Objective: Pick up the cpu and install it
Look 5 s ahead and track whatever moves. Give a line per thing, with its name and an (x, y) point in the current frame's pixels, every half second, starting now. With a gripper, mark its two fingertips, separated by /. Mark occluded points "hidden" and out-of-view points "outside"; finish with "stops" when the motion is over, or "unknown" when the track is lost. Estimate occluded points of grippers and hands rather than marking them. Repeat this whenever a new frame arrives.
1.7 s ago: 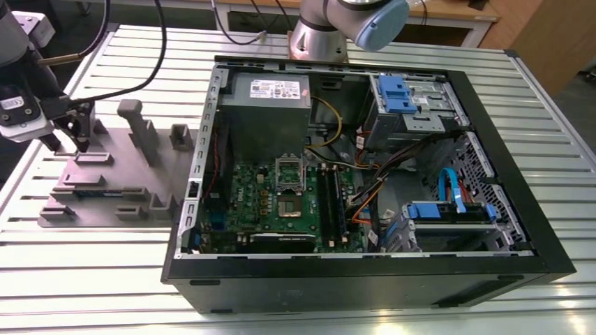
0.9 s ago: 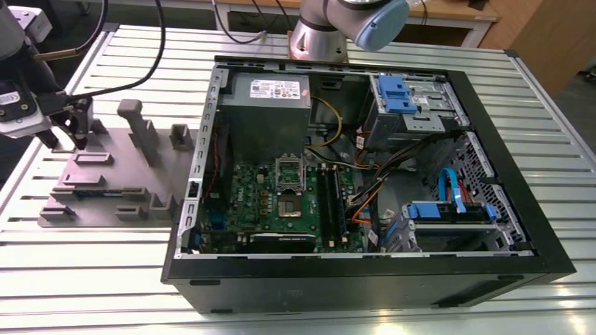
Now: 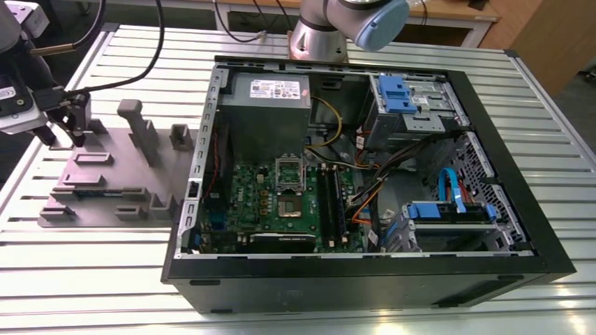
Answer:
square silver CPU: (64, 141) (64, 141) (63, 140) (62, 139) (61, 138) (60, 137) (58, 135) (57, 135) stops
gripper: (84, 151)/(58, 151) (84, 151)/(58, 151) (83, 151)/(57, 150) (82, 149)/(56, 149) (81, 148)/(55, 148) (80, 147)/(54, 147) (79, 146)/(53, 146) (79, 145)/(52, 145) stops

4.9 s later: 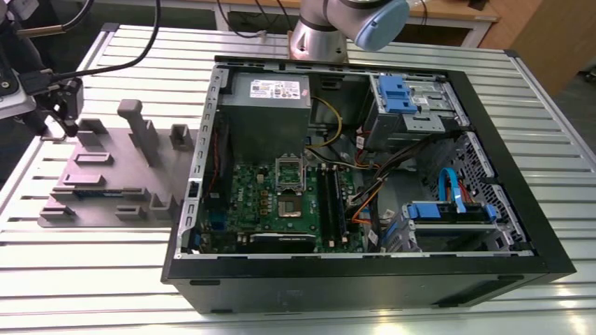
square silver CPU: (55, 131) (54, 129) (53, 128) (51, 126) (50, 125) (48, 124) (47, 122) (47, 121) (45, 120) stops
gripper: (76, 142)/(49, 142) (75, 140)/(48, 140) (74, 139)/(46, 139) (72, 138)/(45, 137) (71, 136)/(44, 136) (70, 135)/(43, 134) (69, 134)/(41, 133) (68, 133)/(40, 132) stops

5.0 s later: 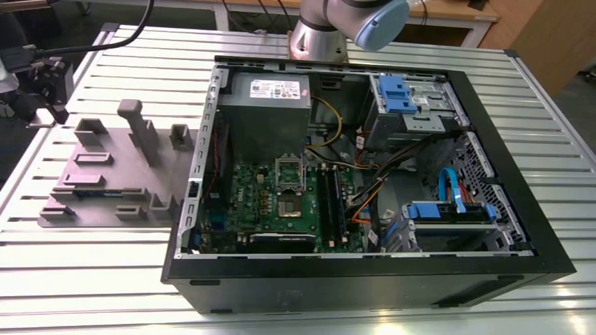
square silver CPU: (43, 117) (41, 115) (39, 113) (37, 111) (36, 109) (34, 106) (32, 104) (30, 101) (28, 99) (26, 97) (24, 95)
gripper: (66, 129)/(37, 129) (64, 128)/(36, 127) (63, 126)/(34, 125) (61, 123)/(32, 122) (59, 121)/(30, 120) (57, 119)/(27, 118) (55, 116)/(25, 116) (54, 114)/(23, 113) (52, 112)/(21, 111) (50, 110)/(19, 109) (48, 108)/(18, 107)

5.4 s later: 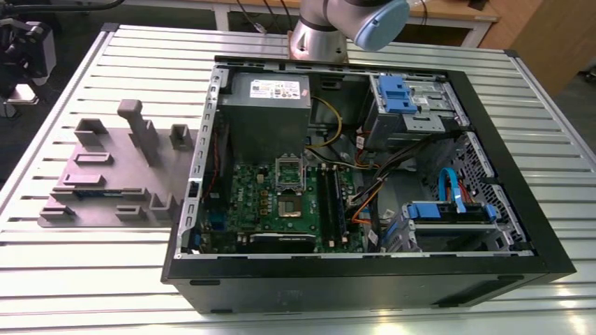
square silver CPU: (22, 93) (20, 90) (17, 86) (15, 83) (12, 80) (9, 76) (6, 72) (3, 68) (2, 64) stops
gripper: (47, 106)/(16, 105) (45, 104)/(14, 103) (43, 101)/(11, 100) (40, 97)/(7, 96) (37, 93)/(4, 92) (34, 90)/(1, 89) (31, 86)/outside (27, 82)/outside (24, 78)/outside stops

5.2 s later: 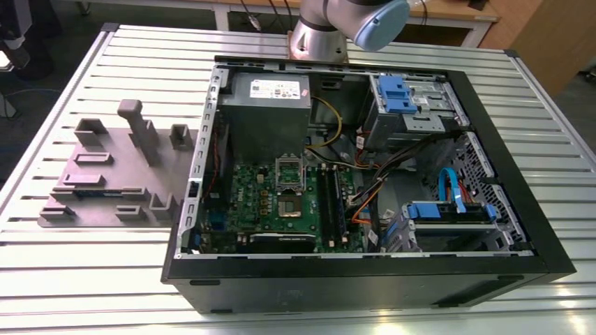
square silver CPU: (0, 61) (1, 61) (3, 61) (5, 61) (6, 61) (8, 61) (10, 61) (12, 61) (14, 61) stops
gripper: (23, 75)/outside (26, 75)/outside (28, 75)/outside (30, 75)/outside (31, 75)/outside (33, 75)/outside (35, 75)/(0, 74) (37, 75)/(2, 74) (38, 75)/(4, 74) stops

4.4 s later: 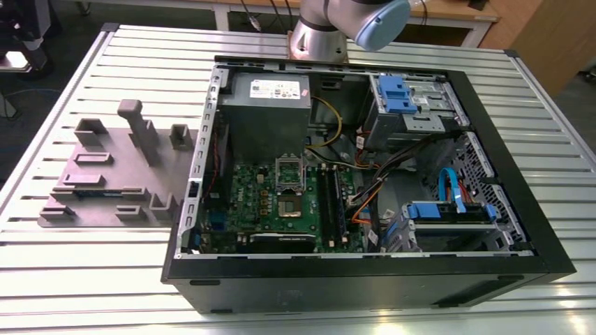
square silver CPU: (15, 61) (17, 61) (19, 61) (23, 62) (26, 62) (29, 62) (33, 62) (36, 62) (39, 62) stops
gripper: (40, 76)/(5, 74) (42, 76)/(7, 74) (44, 76)/(10, 74) (47, 76)/(12, 74) (50, 76)/(16, 74) (55, 76)/(20, 74) (58, 76)/(23, 74) (60, 76)/(26, 74) (63, 76)/(29, 74) stops

